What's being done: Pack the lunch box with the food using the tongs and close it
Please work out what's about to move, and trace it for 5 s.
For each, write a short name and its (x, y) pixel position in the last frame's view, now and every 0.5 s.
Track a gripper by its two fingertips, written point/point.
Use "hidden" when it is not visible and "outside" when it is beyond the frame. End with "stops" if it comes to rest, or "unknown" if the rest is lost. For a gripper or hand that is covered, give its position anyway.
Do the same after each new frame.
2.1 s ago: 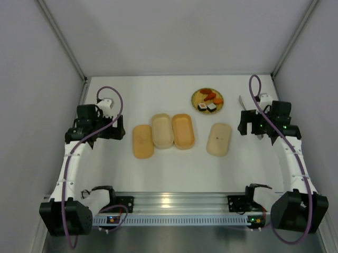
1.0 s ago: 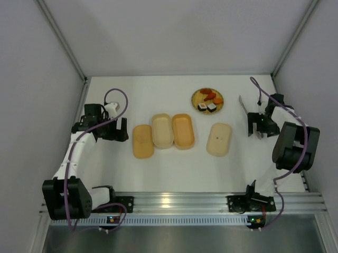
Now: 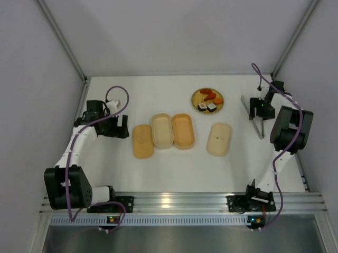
metal tongs: (255, 116) (254, 115) (256, 103) (246, 102) (226, 103) (221, 103) (224, 100) (224, 100) (220, 102) (216, 103) (215, 104)
robot's left gripper: (113, 133)/(129, 135) (111, 131)/(128, 133) (110, 130)/(127, 133) (112, 130)/(128, 133) (121, 123)/(134, 132) (123, 121)/(136, 131) (123, 119)/(136, 129) (123, 120)/(136, 128) (123, 120)/(136, 128) (124, 122)/(137, 130) (124, 124)/(137, 131)
robot's right gripper: (250, 119)/(262, 120) (252, 119)/(255, 119) (255, 105)/(257, 105) (245, 104)/(248, 104) (219, 108)/(222, 107) (218, 105)/(221, 104) (222, 102)/(226, 101) (222, 102)/(226, 101) (217, 105)/(223, 104) (213, 106)/(220, 105) (213, 106)/(220, 105)

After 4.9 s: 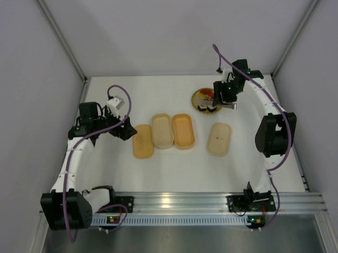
metal tongs: (215, 103) (213, 106) (214, 106) (214, 105) (210, 102) (204, 103) (202, 112) (203, 115) (202, 116) (206, 111) (228, 103)
sushi roll with orange centre: (202, 107) (202, 107) (202, 107) (201, 107) (195, 104) (185, 105) (182, 116) (184, 121) (185, 124) stops
robot's right gripper: (213, 106)/(220, 105) (211, 108)/(218, 107) (212, 109)/(218, 108) (213, 108)/(217, 107) (212, 104)/(216, 103) (200, 105)/(203, 102) (202, 117)/(204, 114) (202, 119)/(204, 115) (201, 121)/(204, 115) (208, 114)/(213, 109) (227, 106)/(236, 103)

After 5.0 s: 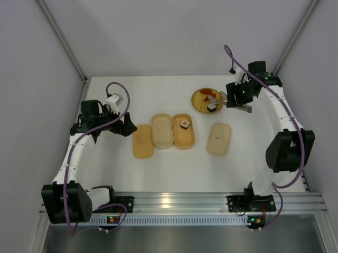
metal tongs: (230, 103) (228, 107) (226, 109) (225, 109) (221, 107) (209, 112) (203, 125) (204, 131) (203, 130) (225, 98) (225, 97)
sushi roll with pale centre: (212, 108) (212, 108) (212, 108) (212, 107) (205, 105) (188, 111) (182, 128) (184, 135) stops
robot's right gripper: (227, 106)/(235, 103) (225, 110)/(234, 107) (221, 113)/(229, 110) (221, 112)/(228, 110) (223, 110)/(227, 108) (203, 117)/(205, 113) (203, 130)/(206, 127) (204, 135)/(206, 131) (203, 135)/(206, 129) (223, 99)/(230, 96) (222, 101)/(230, 99)

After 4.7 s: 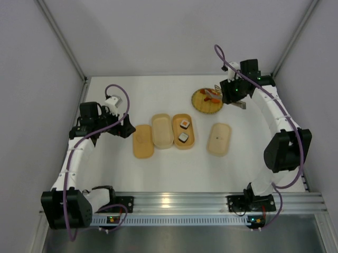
metal tongs: (225, 98) (225, 97) (225, 96) (225, 97) (224, 98) (224, 100) (224, 101) (227, 100) (227, 97) (209, 100) (192, 110)
red toy chicken drumstick: (210, 96) (210, 96) (210, 96) (210, 96) (210, 96) (210, 96) (208, 97) (208, 98) (207, 97) (186, 103) (169, 118)
robot's right gripper: (223, 101)/(231, 98) (226, 100)/(233, 98) (222, 100)/(229, 99) (222, 100)/(228, 99) (225, 98)/(231, 98) (222, 101)/(227, 102) (223, 103)/(226, 103) (223, 102)/(226, 103) (227, 100)/(230, 101) (210, 99)/(213, 100) (189, 114)/(191, 113)

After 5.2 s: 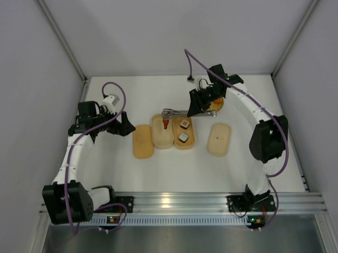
metal tongs: (188, 113) (185, 119) (186, 119) (195, 106) (232, 97) (234, 101) (233, 98) (230, 101) (227, 103) (226, 104) (219, 103)
orange toy shrimp: (217, 100) (217, 100) (217, 100) (217, 100) (217, 100) (217, 100) (217, 99) (218, 97) (217, 97) (215, 98) (205, 99)
robot's right gripper: (188, 116)/(190, 115) (185, 121)/(187, 119) (185, 121)/(188, 119) (188, 110)/(192, 107) (232, 99)/(239, 98) (232, 105)/(239, 103) (230, 102)/(237, 99) (226, 104)/(234, 101) (225, 107)/(233, 104) (224, 107)/(229, 105) (222, 106)/(226, 104)

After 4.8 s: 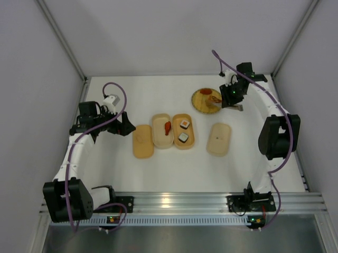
metal tongs: (224, 103) (209, 102) (187, 125) (183, 132) (181, 129) (198, 99) (211, 93) (219, 90) (220, 91) (221, 91) (221, 94)
orange toy shrimp: (212, 99) (190, 100) (165, 126) (162, 134) (162, 138) stops
robot's right gripper: (223, 107)/(227, 105) (208, 106)/(212, 103) (187, 128)/(190, 123) (183, 135)/(185, 130) (180, 136)/(183, 127) (198, 102)/(203, 97) (214, 98)/(219, 93) (219, 94)/(223, 89) (221, 94)/(225, 90) (220, 96)/(224, 92) (221, 97)/(225, 93)

